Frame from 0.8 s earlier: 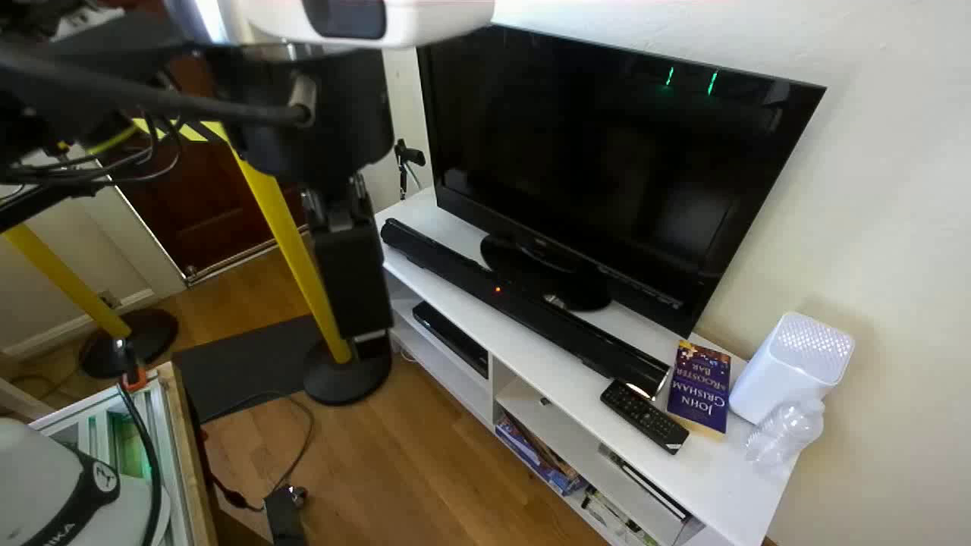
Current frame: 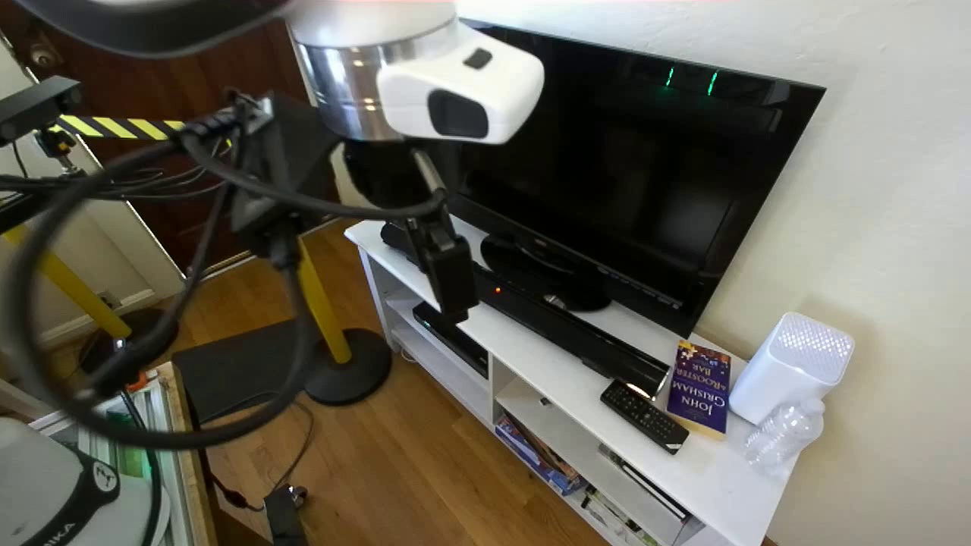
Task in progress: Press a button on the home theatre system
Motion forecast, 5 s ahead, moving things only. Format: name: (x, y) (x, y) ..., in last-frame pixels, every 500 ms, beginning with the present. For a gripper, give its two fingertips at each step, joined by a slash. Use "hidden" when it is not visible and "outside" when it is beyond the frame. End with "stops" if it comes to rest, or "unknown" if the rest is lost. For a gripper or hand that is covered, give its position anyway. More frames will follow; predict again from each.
gripper: (455, 320)/(426, 259) (490, 290)/(456, 249) (521, 250)/(488, 223) (544, 243)/(511, 218) (543, 243)/(510, 219) (543, 262)/(510, 239) (549, 268)/(526, 255) (540, 272)/(536, 270) (541, 283)/(540, 283) (542, 288)/(541, 288) (540, 291)/(539, 291)

